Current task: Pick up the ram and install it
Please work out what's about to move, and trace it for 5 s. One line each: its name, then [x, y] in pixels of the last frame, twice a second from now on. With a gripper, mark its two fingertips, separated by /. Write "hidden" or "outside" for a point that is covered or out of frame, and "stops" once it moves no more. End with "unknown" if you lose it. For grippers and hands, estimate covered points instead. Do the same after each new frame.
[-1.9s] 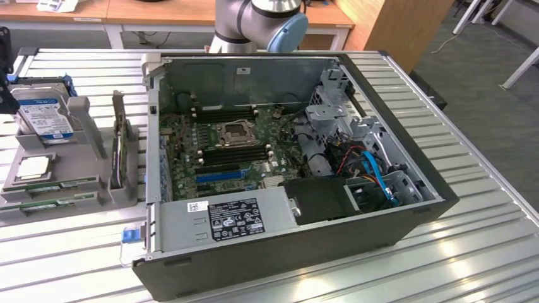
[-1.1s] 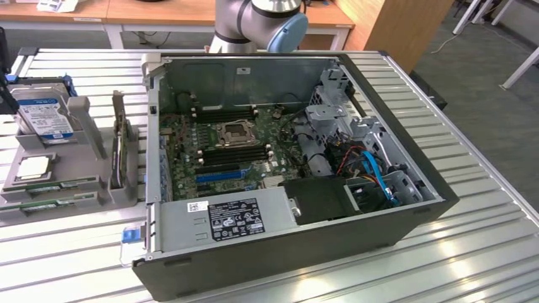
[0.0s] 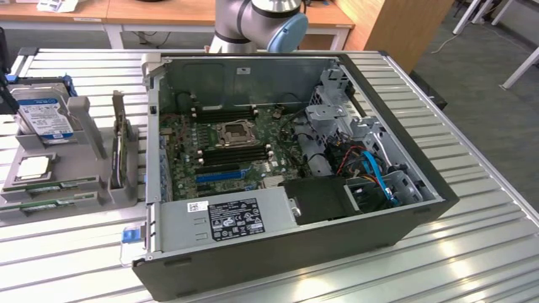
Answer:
black robot gripper: [7, 114]/[12, 107] [7, 114]/[12, 107] [7, 115]/[12, 107] [6, 116]/[12, 107] [6, 116]/[12, 106] [6, 117]/[12, 106] [5, 118]/[12, 106] [5, 119]/[12, 106] [8, 123]/[15, 109] [11, 128]/[19, 114] [15, 132]/[22, 119]

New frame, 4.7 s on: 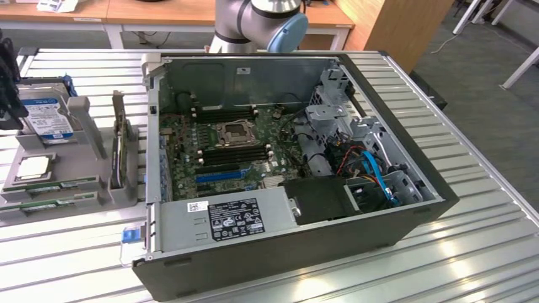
black robot gripper: [13, 130]/[20, 116] [16, 134]/[23, 121] [19, 138]/[26, 125] [22, 142]/[29, 130] [24, 146]/[32, 133] [27, 148]/[34, 136] [27, 151]/[34, 138] [26, 153]/[34, 140] [25, 155]/[33, 142] [24, 158]/[31, 145] [23, 162]/[30, 148]

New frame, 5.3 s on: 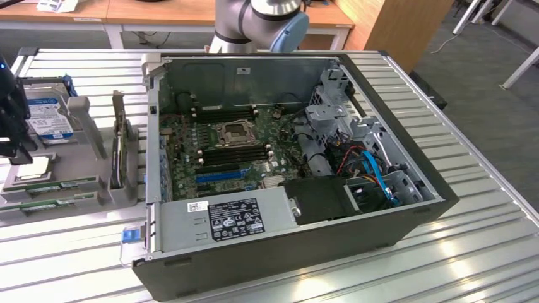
black robot gripper: [22, 164]/[29, 150] [21, 167]/[28, 152] [20, 169]/[28, 154] [21, 170]/[29, 155] [23, 172]/[30, 157] [25, 175]/[32, 161] [25, 175]/[32, 161] [25, 176]/[32, 161] [25, 177]/[32, 163] stops

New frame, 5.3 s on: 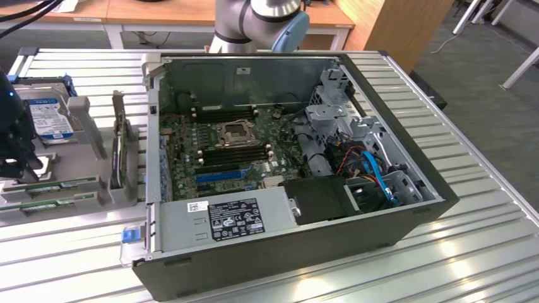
black robot gripper: [28, 182]/[35, 167] [29, 184]/[36, 170] [30, 186]/[37, 172] [30, 188]/[37, 173] [30, 190]/[37, 175] [31, 192]/[37, 177] [32, 193]/[38, 178] [34, 195]/[40, 180] [35, 197]/[41, 182] stops

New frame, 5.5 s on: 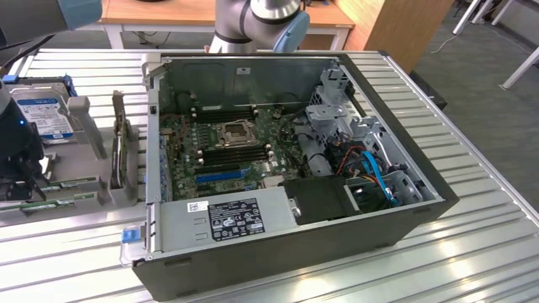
black robot gripper: [35, 201]/[41, 186] [36, 202]/[42, 187] [37, 204]/[43, 189] [39, 205]/[44, 190] [40, 206]/[46, 191] [41, 207]/[47, 192] [43, 207]/[49, 192] [47, 206]/[52, 192] [50, 206]/[55, 191] stops

